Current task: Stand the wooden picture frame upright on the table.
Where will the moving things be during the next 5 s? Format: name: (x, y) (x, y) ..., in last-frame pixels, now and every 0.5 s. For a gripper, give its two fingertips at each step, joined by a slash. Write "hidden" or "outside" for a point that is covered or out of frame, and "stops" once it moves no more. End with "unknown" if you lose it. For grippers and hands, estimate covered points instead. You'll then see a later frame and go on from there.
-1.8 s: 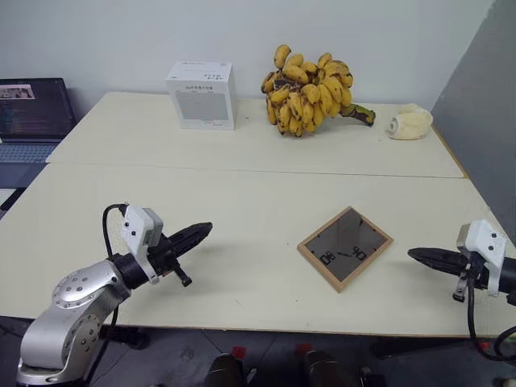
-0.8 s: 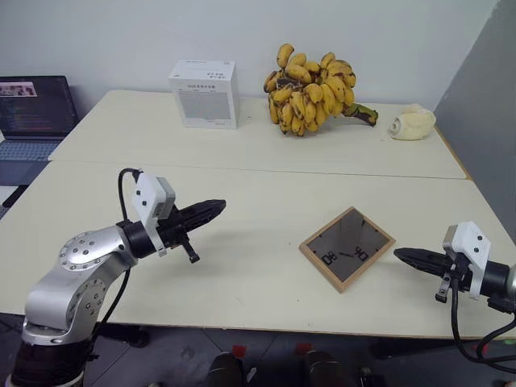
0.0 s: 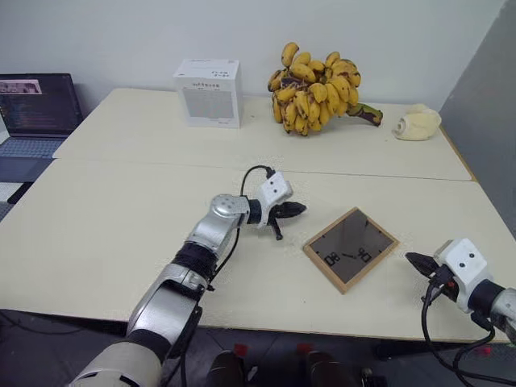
wooden picture frame: (351, 248) (352, 250) (354, 251) (342, 246) (333, 242) (330, 242) (319, 240) (317, 239) (317, 239) (307, 237) (298, 234)
left gripper: (306, 209)/(305, 206) (318, 227)/(317, 225) (324, 234)/(324, 232) (313, 239)/(312, 236) (295, 241)/(294, 239) (280, 239)/(278, 238) (268, 235)/(265, 237) (273, 248)/(269, 250) (285, 247)/(280, 249) (298, 254)/(289, 260) (298, 249)/(291, 256)
right gripper: (406, 256)/(407, 253) (395, 243)/(397, 241) (406, 246)/(409, 244) (382, 233)/(385, 230) (358, 226)/(361, 223) (356, 235)/(359, 233) (347, 240)/(349, 238) (343, 236)/(346, 234) (343, 236)/(346, 234) (334, 235)/(336, 233) (324, 235)/(327, 233)

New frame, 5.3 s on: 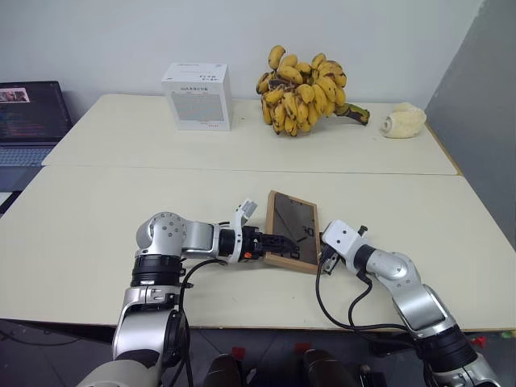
wooden picture frame: (293, 231) (293, 210) (292, 186) (299, 168) (306, 155) (306, 142) (312, 140) (294, 157) (281, 174) (278, 179) (280, 180)
left gripper: (298, 247)/(293, 254) (291, 232)/(287, 238) (285, 214)/(281, 219) (293, 201)/(289, 206) (294, 188)/(289, 193) (297, 173)/(292, 179) (297, 173)/(292, 178) (286, 187)/(281, 192) (274, 202)/(270, 205) (272, 207)/(268, 209) (274, 207)/(269, 210)
right gripper: (318, 235)/(321, 233) (338, 212)/(345, 205) (362, 182)/(375, 170) (298, 158)/(319, 135) (285, 148)/(316, 125) (298, 146)/(321, 129) (297, 160)/(325, 138) (333, 182)/(353, 147) (330, 186)/(343, 157) (313, 179)/(320, 155) (307, 173)/(310, 151)

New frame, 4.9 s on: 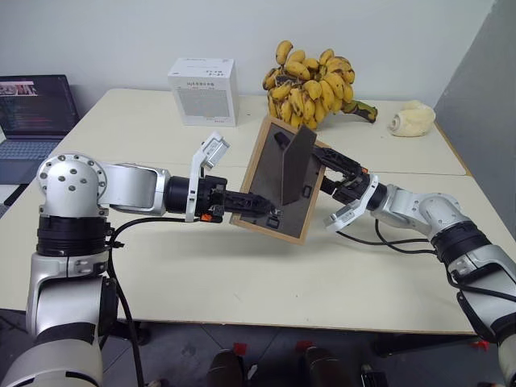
wooden picture frame: (280, 180) (279, 181) (280, 177) (261, 175) (241, 185) (275, 186) (272, 188) (265, 190) (256, 198) (248, 206) (246, 208)
left gripper: (274, 207)/(269, 210) (272, 208)/(268, 210) (278, 206)/(267, 203) (251, 195)/(240, 182) (223, 199)/(208, 186) (264, 202)/(252, 197) (232, 215)/(219, 195) (211, 230)/(192, 197) (212, 235)/(189, 204) (214, 241)/(186, 211) (213, 242)/(182, 213)
right gripper: (307, 175)/(311, 150) (306, 164)/(307, 156) (305, 159)/(306, 150) (291, 159)/(293, 150) (273, 168)/(274, 160) (300, 168)/(302, 160) (298, 171)/(300, 162) (291, 179)/(292, 170) (276, 205)/(279, 196) (262, 231)/(265, 221) (265, 246)/(268, 228)

